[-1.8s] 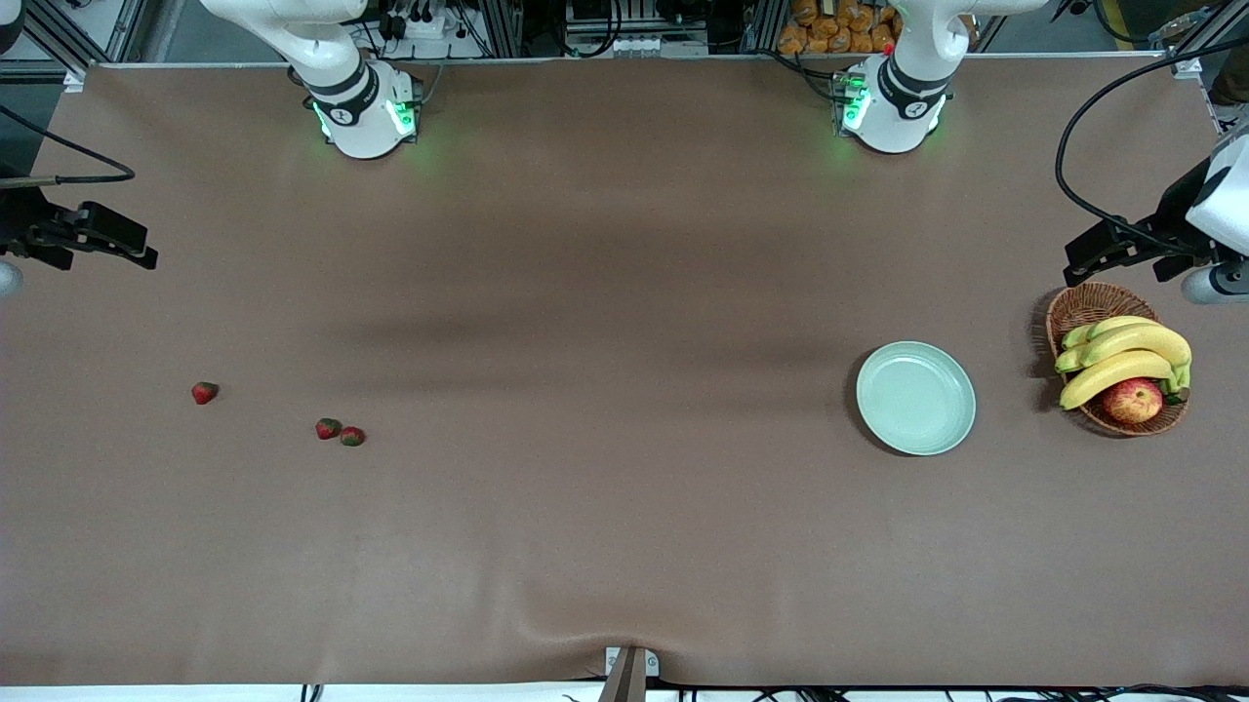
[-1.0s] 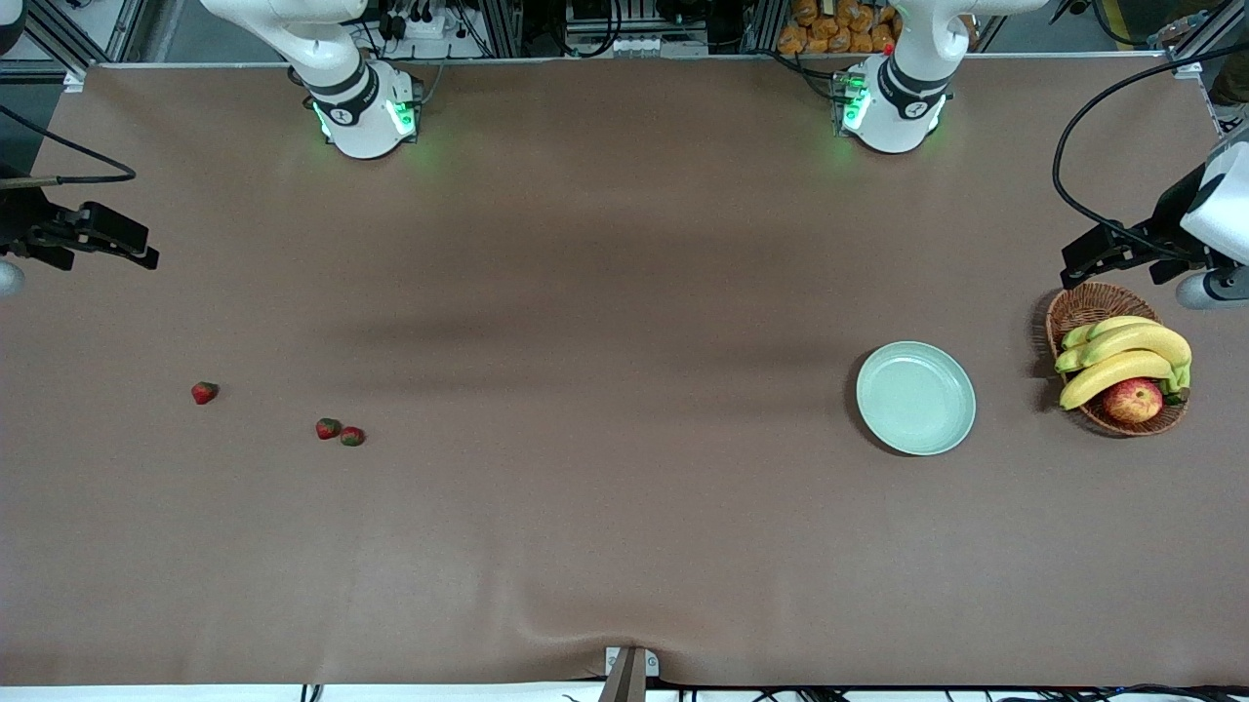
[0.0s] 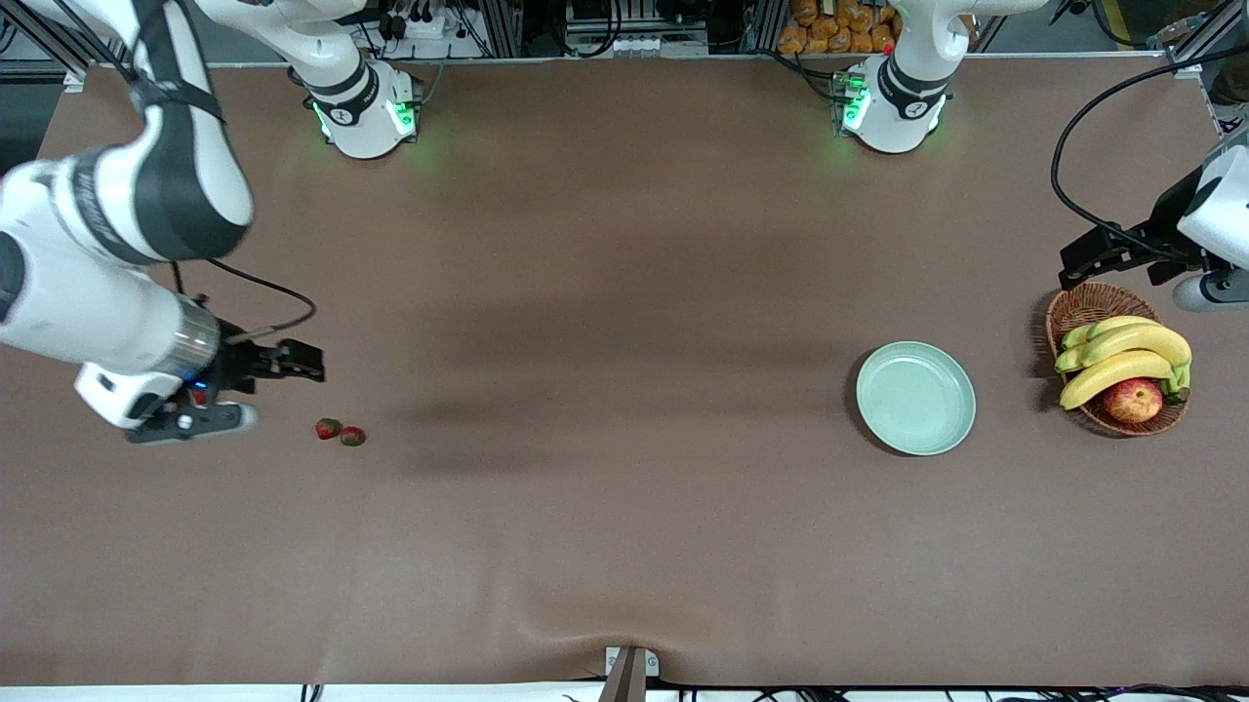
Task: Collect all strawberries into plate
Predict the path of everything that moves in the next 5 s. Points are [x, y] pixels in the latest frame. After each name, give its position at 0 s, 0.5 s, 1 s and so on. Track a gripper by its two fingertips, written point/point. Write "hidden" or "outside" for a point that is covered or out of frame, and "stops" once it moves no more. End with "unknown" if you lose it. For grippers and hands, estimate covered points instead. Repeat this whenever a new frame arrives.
robot's right gripper: [257, 386]/[321, 375] [311, 400]/[370, 385] [306, 416]/[359, 389] [309, 447]/[354, 408] [316, 449]/[357, 412] [324, 447]/[364, 412] [324, 445]/[363, 411] [330, 443]/[361, 416] [341, 436]/[354, 425] [355, 426]/[368, 414] [419, 404]/[431, 389]

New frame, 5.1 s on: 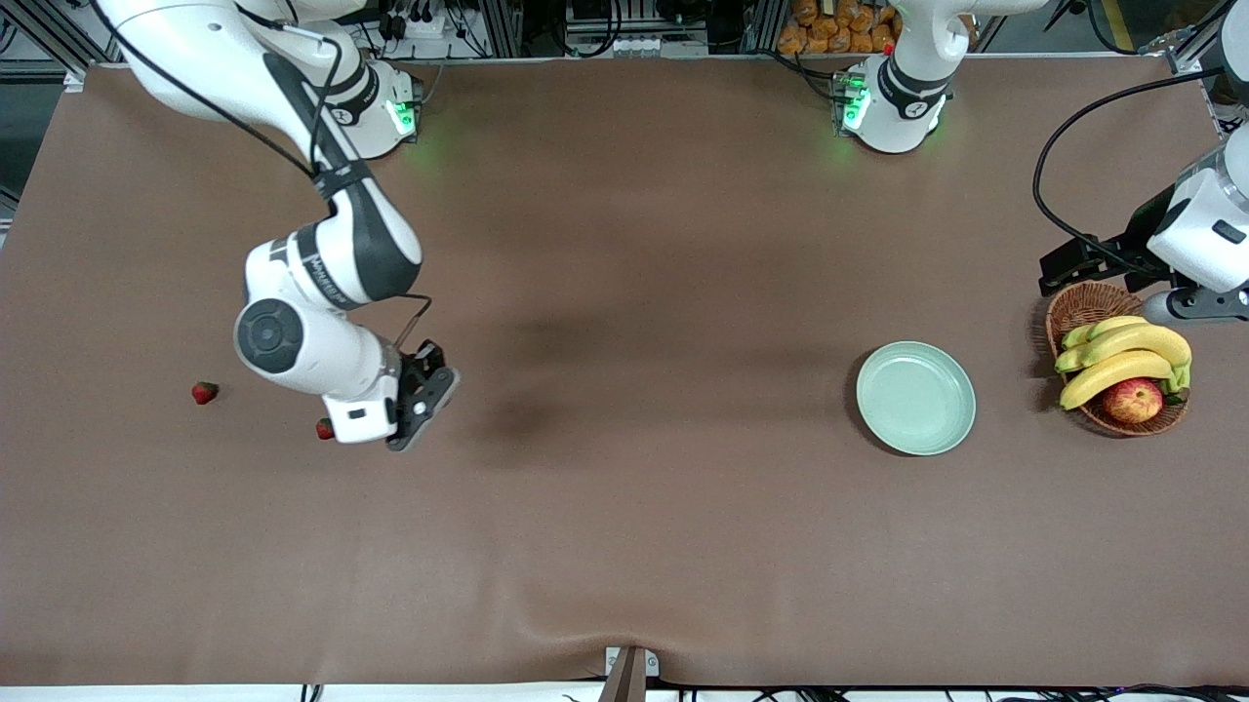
red strawberry: hidden [539, 386] hidden [677, 371] [698, 373] [709, 380] [702, 390] [703, 388] [703, 388] hidden hidden
robot's left gripper: [1045, 291]/[1124, 286] [1037, 294]/[1114, 290] [1029, 298]/[1104, 294] [1012, 307]/[1085, 304] [953, 327]/[1021, 328] [907, 343]/[971, 347] [845, 371]/[903, 375] [753, 377]/[811, 378] [715, 386]/[771, 388] [694, 392]/[747, 395] [678, 394]/[728, 398]
robot's right gripper: [430, 402]/[441, 386] [530, 391]/[540, 375] [626, 370]/[636, 355] [672, 375]/[683, 361] [695, 364]/[706, 352] [686, 382]/[716, 351] [633, 399]/[675, 363] [466, 412]/[513, 373] [297, 449]/[353, 414] [270, 457]/[323, 432] [292, 435]/[340, 415]

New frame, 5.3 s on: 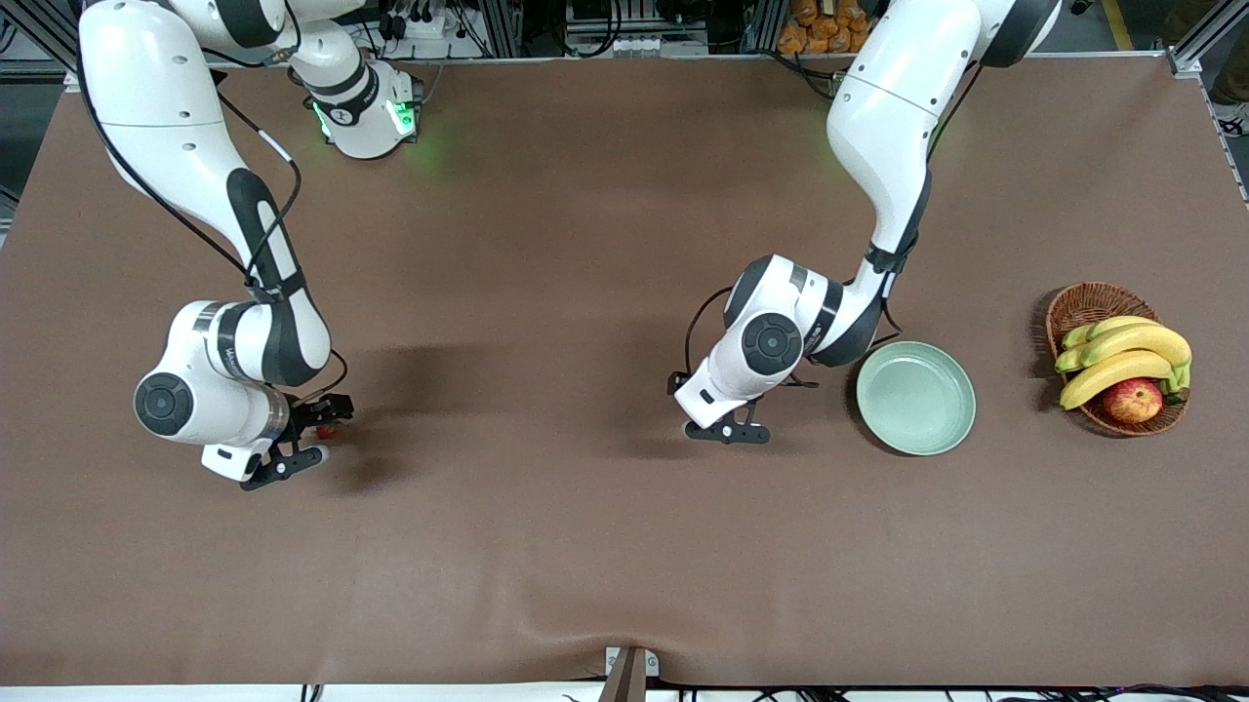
red strawberry: [328, 427] [328, 427] [328, 427] [328, 427] hidden hidden hidden [584, 389] [668, 362] [684, 368] [677, 384]
robot's left gripper: [681, 393]/[725, 397] [685, 394]/[718, 397] [693, 395]/[715, 397] [700, 399]/[719, 401] [757, 392]/[778, 393] [847, 388]/[867, 390] [903, 392]/[923, 395] [897, 402]/[939, 410] [891, 409]/[945, 420] [873, 413]/[928, 426] [825, 413]/[880, 422]
robot's right gripper: [298, 433]/[346, 413] [300, 437]/[347, 417] [302, 435]/[349, 416] [310, 433]/[346, 418] [319, 433]/[336, 424] [342, 421]/[358, 408] [450, 399]/[463, 382] [580, 397]/[593, 380] [673, 369]/[685, 354] [683, 374]/[696, 359] [658, 402]/[695, 364]

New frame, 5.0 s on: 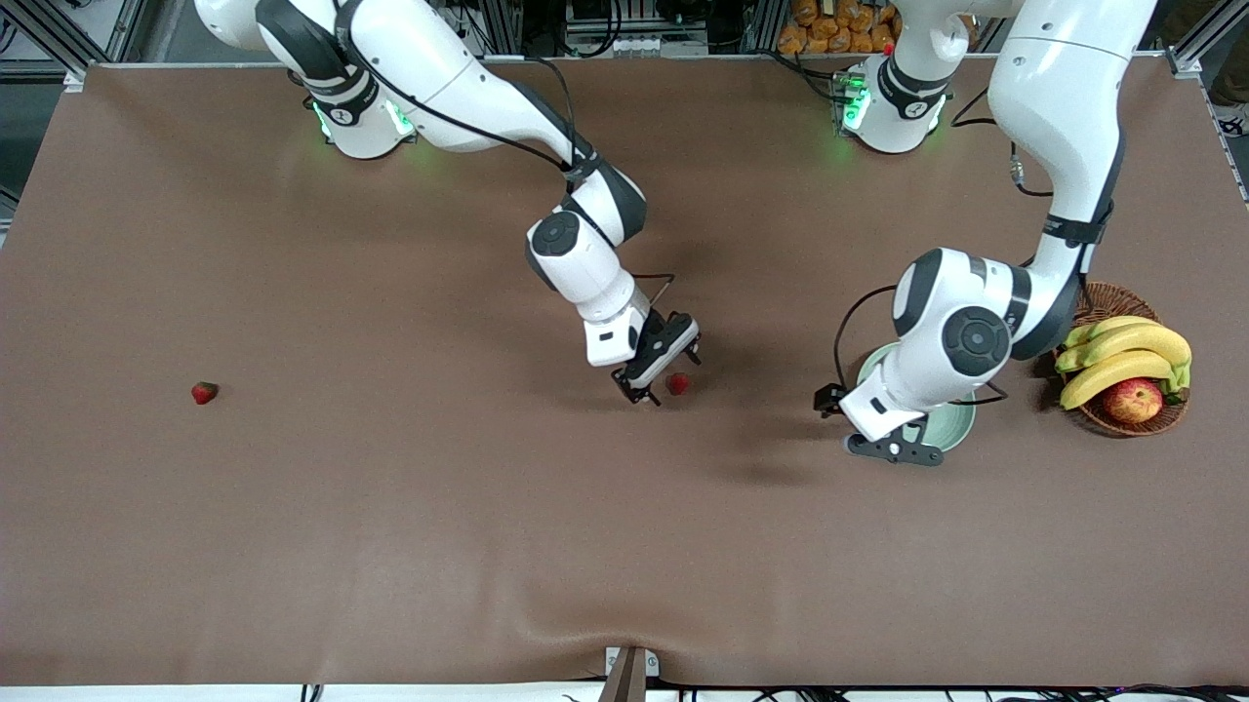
red strawberry: [205, 392] [205, 392] hidden hidden [205, 392] [205, 392] [205, 392] [205, 392] [205, 392] hidden [283, 408]
robot's left gripper: [827, 414]/[882, 423] [751, 406]/[806, 410] [691, 394]/[744, 395] [663, 385]/[713, 388] [661, 388]/[698, 391] [664, 388]/[689, 389] [668, 388]/[686, 389] [676, 392]/[693, 393] [742, 408]/[760, 409] [844, 412]/[862, 415] [884, 397]/[904, 400]
robot's right gripper: [659, 400]/[696, 363] [601, 412]/[645, 374] [483, 411]/[535, 378] [259, 409]/[311, 395] [165, 382]/[216, 384] [180, 383]/[228, 391] [179, 380]/[224, 390] [173, 385]/[218, 392] [190, 389]/[219, 394] [210, 392]/[226, 394] [284, 410]/[303, 407]

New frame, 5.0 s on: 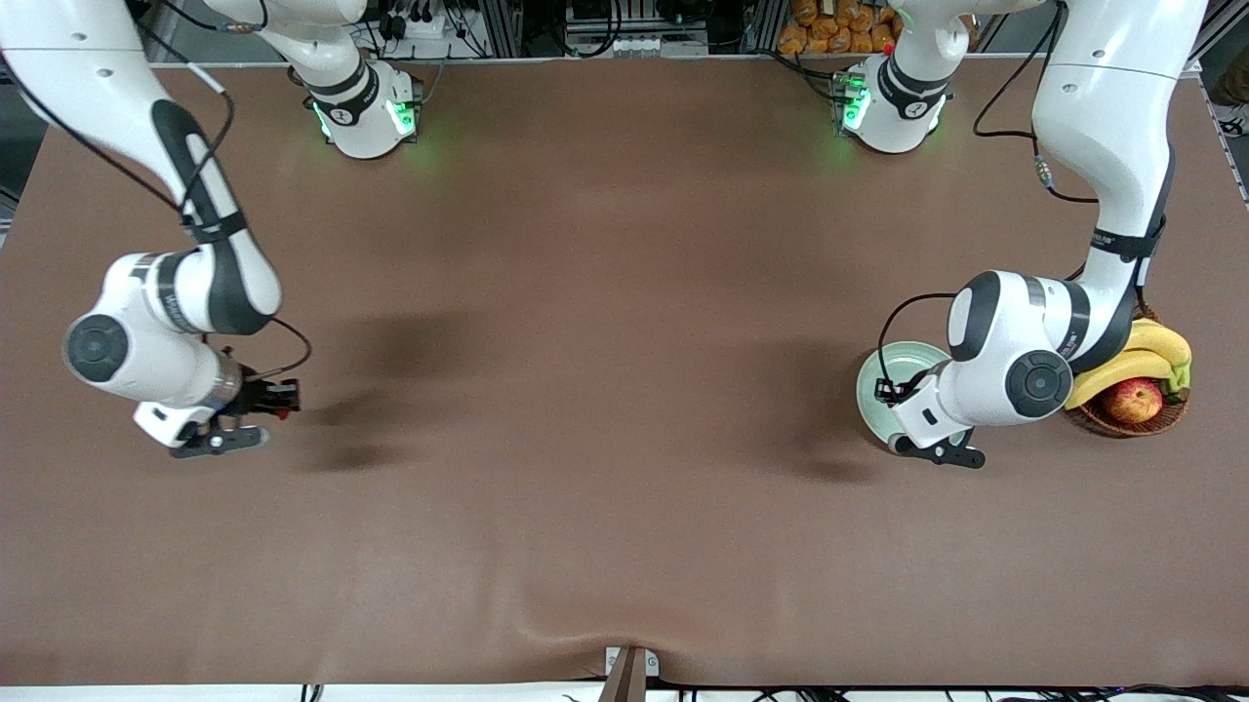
red strawberry: [283, 408] hidden hidden hidden hidden [624, 411] [624, 411] [624, 411] hidden hidden hidden
robot's left gripper: [884, 397]/[904, 401] [870, 392]/[918, 401] [864, 407]/[918, 419] [833, 412]/[889, 423] [808, 412]/[865, 420] [750, 407]/[807, 413] [685, 418]/[739, 427] [631, 418]/[683, 427] [601, 413]/[646, 425] [597, 412]/[633, 422] [600, 412]/[631, 421]
robot's right gripper: [280, 409]/[298, 406] [384, 426]/[403, 419] [529, 418]/[546, 410] [608, 412]/[625, 406] [596, 425]/[644, 409] [484, 451]/[541, 439] [324, 443]/[388, 435] [188, 390]/[255, 386] [106, 307]/[179, 305] [89, 262]/[166, 259] [77, 247]/[155, 245]

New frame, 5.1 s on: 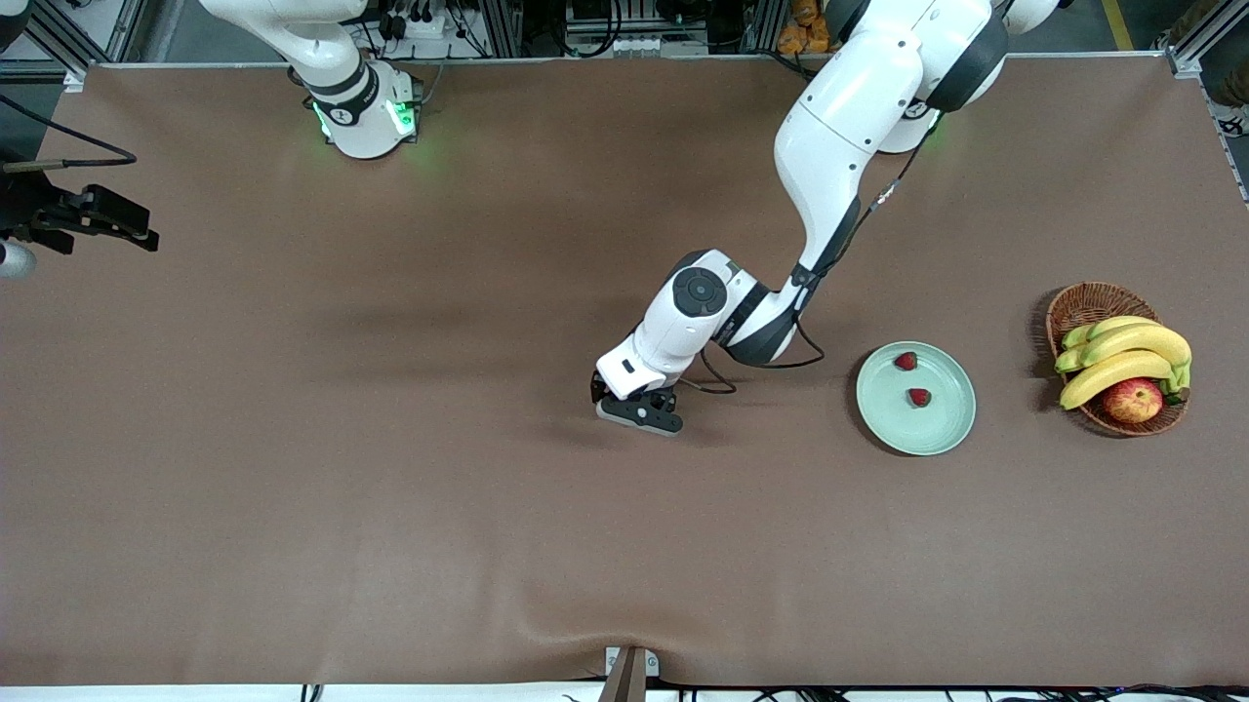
robot's left gripper: [601, 412]/[629, 420] [607, 413]/[623, 418] [623, 422]/[639, 426] [671, 432]/[687, 435] [769, 434]/[785, 439] [867, 416]/[883, 423] [881, 402]/[903, 413] [874, 402]/[923, 425] [878, 415]/[929, 439] [883, 425]/[936, 450] [891, 434]/[946, 459]
robot's right gripper: [77, 247]/[155, 244] [76, 246]/[150, 244] [60, 245]/[138, 243] [45, 244]/[125, 243] stops

